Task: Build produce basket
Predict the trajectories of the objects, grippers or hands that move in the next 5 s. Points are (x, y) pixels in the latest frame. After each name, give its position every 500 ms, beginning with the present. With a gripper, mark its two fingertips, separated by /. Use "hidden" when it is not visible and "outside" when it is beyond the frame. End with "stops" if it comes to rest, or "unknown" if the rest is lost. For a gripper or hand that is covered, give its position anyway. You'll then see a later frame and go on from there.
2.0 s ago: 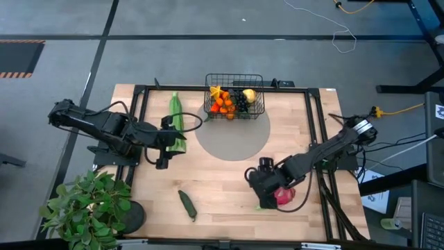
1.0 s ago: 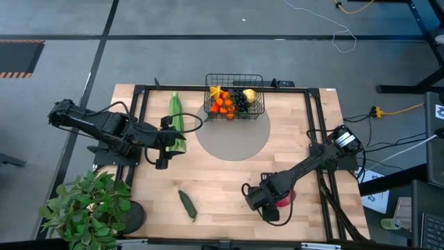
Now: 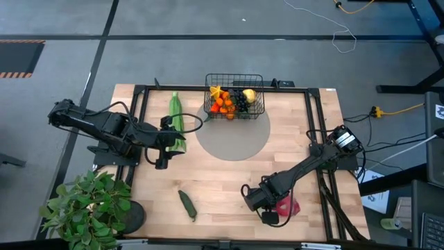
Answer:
pink dragon fruit: (285, 206) (285, 197) (273, 164) (260, 132) (248, 99) (242, 94) (236, 88) (231, 83) stops
robot's left gripper: (186, 140)/(185, 152) (186, 140)/(185, 152) (186, 140)/(185, 152) (186, 140)/(185, 152) (186, 139)/(185, 152) (186, 140)/(185, 152) (186, 140)/(185, 152) (186, 140)/(185, 152) (186, 140)/(185, 152) (188, 141)/(187, 153) (194, 147)/(193, 158)
robot's right gripper: (267, 206)/(267, 205) (269, 194)/(269, 194) (258, 171)/(258, 171) (239, 118)/(239, 118) (236, 84)/(236, 84) (232, 79)/(232, 78) (231, 80)/(235, 73) (231, 87)/(236, 78) (239, 97)/(246, 89) (243, 138)/(247, 128) (257, 173)/(260, 163)

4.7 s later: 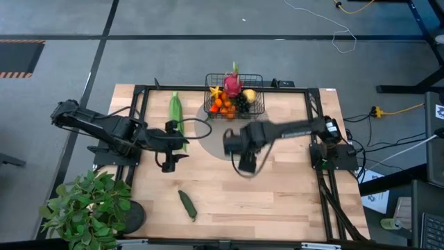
dark green cucumber: (187, 205) (187, 205) (187, 205) (187, 205) (187, 205) (187, 205) (188, 205) (192, 202) (199, 165) (214, 118) (229, 103)
robot's left gripper: (190, 143)/(189, 155) (197, 149)/(196, 161) (200, 159)/(199, 170) (178, 197)/(173, 207) (185, 194)/(180, 205) (189, 193)/(182, 202) (191, 195)/(185, 204) (191, 194)/(189, 199) (190, 162)/(190, 163) (217, 105)/(217, 106) (226, 94)/(227, 99)
robot's right gripper: (248, 155)/(250, 144) (262, 181)/(266, 170) (265, 188)/(268, 177) (264, 188)/(267, 178) (263, 189)/(266, 179) (262, 189)/(265, 179) (261, 190)/(265, 179) stops

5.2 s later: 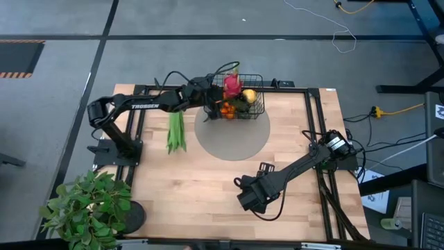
dark green cucumber: (234, 103) (233, 113) stops
corn in green husk: (176, 122) (176, 122) (176, 122) (176, 122) (177, 122) (179, 119) (182, 113) (192, 103) (205, 90) (215, 90) (224, 91)
robot's left gripper: (226, 91)/(228, 99) (202, 82)/(205, 91) (173, 97)/(178, 104) (174, 107)/(181, 111) (170, 113)/(177, 115) (175, 118)/(182, 120) (180, 114)/(181, 114) (193, 95)/(193, 96) (211, 84)/(211, 84) (221, 88)/(221, 88) (227, 86)/(226, 86)
robot's right gripper: (258, 192)/(261, 181) (259, 195)/(262, 184) (261, 202)/(265, 192) (261, 204)/(265, 194) (260, 205)/(264, 195) (259, 204)/(262, 193) (258, 204)/(262, 193) (259, 204)/(262, 193) (261, 206)/(264, 195) (266, 213)/(270, 203) (293, 232)/(302, 225)

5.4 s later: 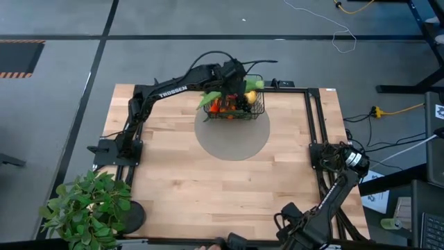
corn in green husk: (232, 91) (234, 87) (231, 97) (230, 103) stops
robot's left gripper: (235, 86)/(235, 86) (239, 80)/(238, 87) (235, 76)/(233, 86) (226, 69)/(224, 78) (198, 85)/(199, 96) (186, 80)/(190, 91) (187, 84)/(189, 94) (169, 85)/(171, 96) (144, 86)/(145, 98) (162, 109)/(162, 119) (173, 124)/(172, 132)
robot's right gripper: (295, 229)/(305, 223) (293, 227)/(302, 220) (292, 226)/(301, 219) (290, 224)/(298, 217) (281, 215)/(289, 207) (244, 177)/(250, 168) (257, 148)/(261, 139) (261, 139)/(266, 131) (262, 142)/(267, 134) stops

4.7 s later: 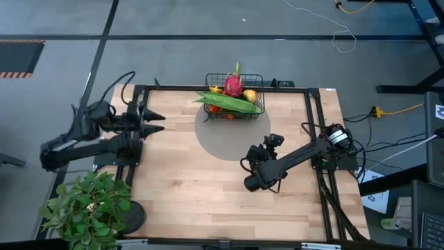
robot's left gripper: (165, 118)/(164, 127) (174, 123)/(173, 133) (178, 134)/(177, 143) (179, 136)/(178, 146) (180, 141)/(180, 150) stops
robot's right gripper: (261, 144)/(266, 136) (261, 144)/(266, 136) (262, 144)/(267, 137) (262, 145)/(267, 137) (263, 145)/(267, 138) (262, 145)/(267, 138) (260, 146)/(264, 138) (259, 139)/(265, 132) (243, 143)/(248, 136) (217, 169)/(216, 159) (216, 168)/(214, 158)

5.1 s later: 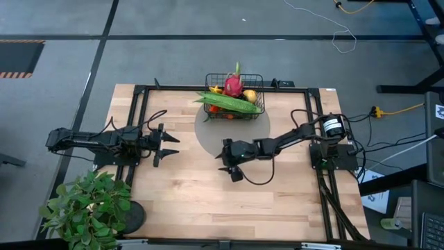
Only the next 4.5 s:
robot's right gripper: (218, 169)/(215, 159) (228, 178)/(226, 168) (232, 186)/(230, 176) (233, 186)/(230, 177) (244, 172)/(242, 162) (267, 174)/(262, 164) (272, 167)/(268, 156) (278, 165)/(274, 154) (279, 158)/(277, 147) (280, 158)/(278, 147)

